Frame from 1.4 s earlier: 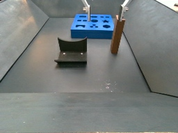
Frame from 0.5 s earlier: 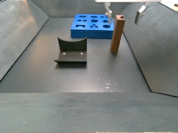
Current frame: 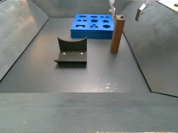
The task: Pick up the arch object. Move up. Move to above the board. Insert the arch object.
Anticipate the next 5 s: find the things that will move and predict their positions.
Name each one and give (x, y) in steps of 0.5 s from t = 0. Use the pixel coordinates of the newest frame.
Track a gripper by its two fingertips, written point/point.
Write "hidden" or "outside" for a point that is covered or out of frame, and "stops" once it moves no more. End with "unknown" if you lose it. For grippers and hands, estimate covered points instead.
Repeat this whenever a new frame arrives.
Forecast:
brown arch-shaped peg: (118, 34) (119, 34) (121, 35) (122, 35) (122, 31) (126, 21) (130, 5) (134, 0) hidden hidden hidden
gripper: (114, 20)/(135, 21) (113, 28)/(125, 28) (114, 30)/(123, 30) (116, 30)/(125, 30) (116, 28)/(125, 28) (119, 16)/(128, 16) outside outside outside outside outside

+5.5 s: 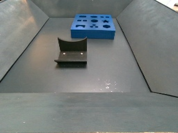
brown arch-shaped peg: hidden hidden (87, 0) (87, 0) (86, 0) (83, 0) (80, 0) (78, 1) (78, 7) (78, 8) (78, 9)
gripper: outside outside outside outside outside outside outside outside (78, 2)/(77, 5) (79, 3)/(78, 5) (78, 4)/(76, 6)

